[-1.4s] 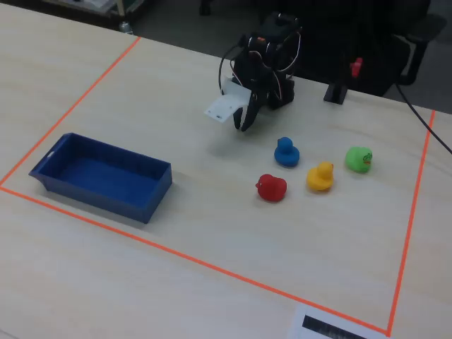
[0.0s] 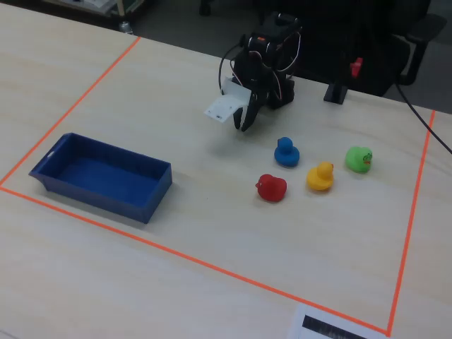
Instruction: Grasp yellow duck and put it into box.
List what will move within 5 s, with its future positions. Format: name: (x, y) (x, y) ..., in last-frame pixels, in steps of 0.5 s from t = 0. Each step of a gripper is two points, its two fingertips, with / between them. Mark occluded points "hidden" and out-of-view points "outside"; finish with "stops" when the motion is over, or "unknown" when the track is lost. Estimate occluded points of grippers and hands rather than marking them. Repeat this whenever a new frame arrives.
gripper: (239, 131)/(240, 132) (239, 131)/(240, 132) (239, 131)/(240, 132) (238, 130)/(246, 133) (247, 97)/(269, 105) (290, 106)/(316, 113) (305, 132)/(331, 142) (314, 146)/(339, 158) (316, 158)/(341, 169) (318, 168)/(342, 179) (314, 179)/(339, 189)

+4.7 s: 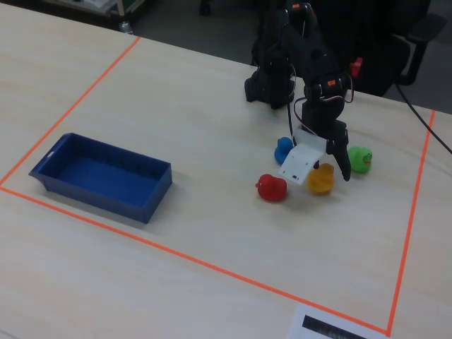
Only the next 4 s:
yellow rubber duck: (321, 177) (321, 181) (300, 162) (166, 118) (158, 139) (149, 160) (141, 182) stops
gripper: (319, 172)/(344, 183) (312, 183)/(333, 191) (298, 165)/(302, 167) (156, 121)/(159, 122) (133, 151)/(135, 153) (132, 161)/(137, 170) (153, 132)/(162, 142) (236, 123)/(257, 132) (238, 134)/(256, 143)

